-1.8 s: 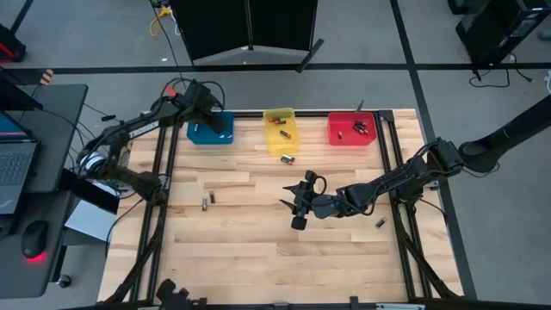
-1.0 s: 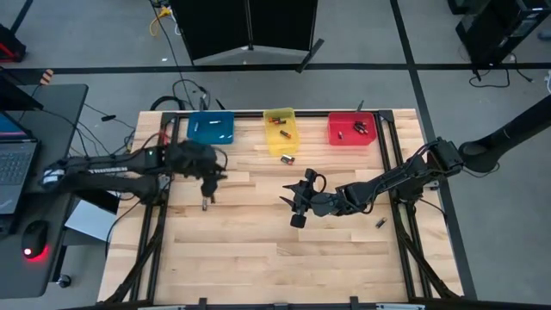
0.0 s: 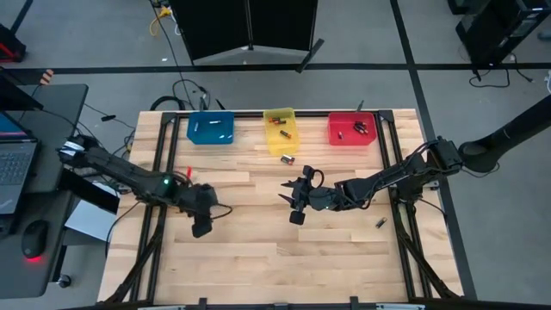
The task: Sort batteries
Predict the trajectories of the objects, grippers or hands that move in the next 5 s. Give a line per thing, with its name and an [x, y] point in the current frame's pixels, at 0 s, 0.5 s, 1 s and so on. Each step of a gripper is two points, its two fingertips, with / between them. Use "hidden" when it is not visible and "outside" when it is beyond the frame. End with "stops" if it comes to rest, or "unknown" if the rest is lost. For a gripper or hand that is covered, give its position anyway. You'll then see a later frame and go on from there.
robot's left gripper: [211, 214]/[213, 222] [200, 209]/[205, 214] [197, 207]/[202, 211] [200, 205]/[206, 209] [201, 203]/[203, 205] [200, 193]/[201, 195] [214, 154]/[216, 156] [210, 134]/[212, 136] [218, 119]/[219, 121] [221, 130]/[222, 131] [219, 127]/[224, 132]

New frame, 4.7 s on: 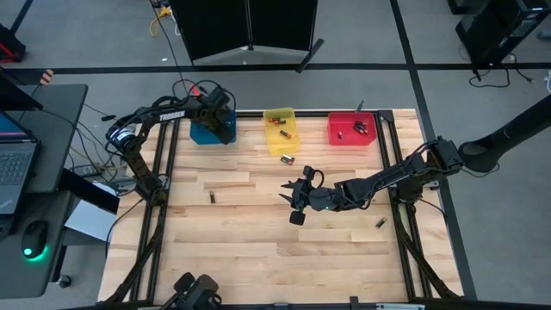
robot's left gripper: [221, 129]/[223, 131] [219, 125]/[224, 130] [231, 127]/[234, 131] [236, 157]/[237, 163] stops
robot's right gripper: [280, 194]/[282, 186] [280, 196]/[282, 188] [306, 193]/[307, 190] [358, 224]/[358, 222] [375, 233]/[374, 224] [381, 229]/[379, 220] [379, 229]/[379, 224] [339, 212]/[340, 210] [340, 135]/[342, 134] [348, 128]/[350, 127] [345, 128]/[351, 126]

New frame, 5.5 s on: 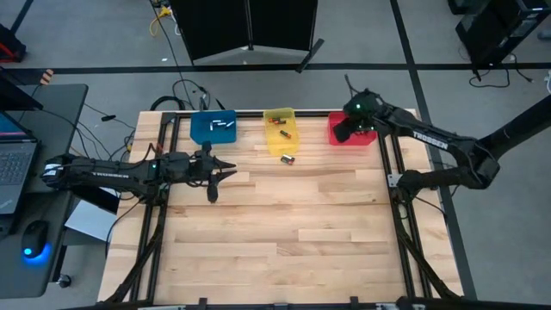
silver battery: [287, 161] [287, 161] [287, 161] [286, 161] [284, 163] [283, 164] [283, 164] [277, 166] [267, 169] [265, 172] [266, 174]
black and copper battery: [288, 158] [288, 158] [288, 158] [288, 158] [288, 158] [287, 159] [287, 159] hidden hidden [278, 169] [282, 166]
robot's left gripper: [236, 166]/[237, 171] [236, 166]/[237, 172] [236, 166]/[237, 172] [236, 166]/[237, 172] [235, 167]/[236, 172] [235, 167]/[236, 172] [235, 167]/[236, 172] [235, 166]/[236, 171] [245, 168]/[245, 175] [264, 169]/[263, 182] [268, 171]/[267, 180]
robot's right gripper: [342, 123]/[346, 120] [307, 161]/[308, 160] [297, 162]/[301, 158] [290, 160]/[293, 156] [290, 163]/[294, 159] [290, 163]/[293, 159] [289, 163]/[290, 160] [284, 169]/[285, 167] [268, 170]/[269, 167] [268, 177]/[268, 174] [268, 178]/[268, 175]

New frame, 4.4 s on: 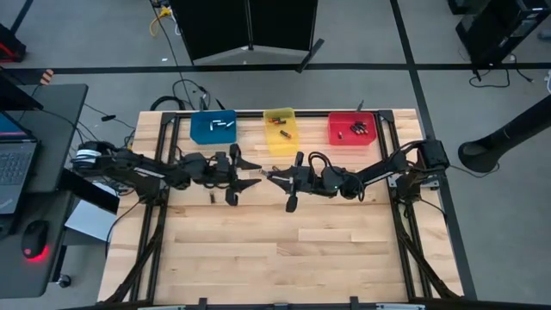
silver battery: [264, 172] [265, 173] [266, 174] [264, 172] [244, 130] hidden hidden hidden hidden hidden hidden
black and copper battery: [277, 170] [281, 166] [284, 163] [288, 159] stops
robot's left gripper: [261, 167]/[261, 179] [268, 170]/[267, 182] [268, 174]/[268, 178] [265, 169]/[265, 173] [246, 132]/[247, 135] [226, 114]/[227, 116] [223, 125]/[224, 127] [222, 128]/[223, 130] [222, 128]/[223, 129] [222, 126]/[224, 130] [221, 114]/[225, 120]
robot's right gripper: [268, 176]/[268, 173] [268, 178]/[268, 175] [267, 179]/[268, 175] [267, 177]/[272, 162] [272, 173]/[274, 167] [274, 173]/[275, 171] stops

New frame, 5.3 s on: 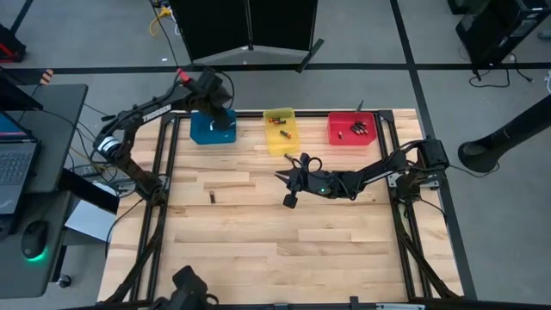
black battery: [212, 197] [212, 197] [212, 197] hidden hidden hidden hidden hidden [269, 179] [271, 177] [279, 179]
robot's left gripper: [221, 110]/[225, 116] [223, 134]/[226, 140] [214, 153]/[220, 157] [210, 178]/[215, 182] [209, 192]/[215, 196] [208, 192]/[214, 196] [207, 192]/[212, 197] [224, 194]/[225, 196] [266, 183]/[267, 185] [272, 175]/[272, 177] [279, 177]/[279, 180]
robot's right gripper: [275, 175]/[276, 172] [275, 174]/[276, 172] [275, 174]/[276, 173] [274, 177]/[276, 171] [275, 175]/[275, 174] [275, 179]/[277, 174] [275, 179]/[277, 175] [277, 178]/[278, 175] [285, 185]/[286, 184] [279, 186]/[280, 182] [279, 188]/[280, 180]

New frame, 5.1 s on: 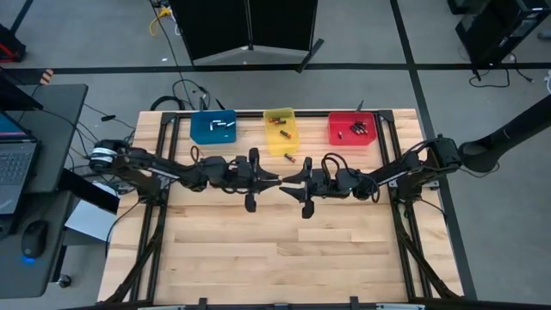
black battery: [280, 179] [283, 179] [283, 179] [291, 156] hidden hidden hidden hidden hidden hidden hidden
robot's left gripper: [281, 178]/[281, 181] [285, 177]/[285, 180] [285, 173]/[284, 182] [267, 167]/[267, 178] [253, 170]/[254, 181] stops
robot's right gripper: [279, 187]/[280, 180] [279, 186]/[280, 181] [280, 185]/[280, 181] [283, 169]/[284, 165] [328, 130]/[331, 129] [347, 130]/[349, 129] [351, 130]/[354, 129] [353, 133]/[355, 132] [350, 134]/[354, 133] [350, 131]/[355, 129] [329, 132]/[330, 131]

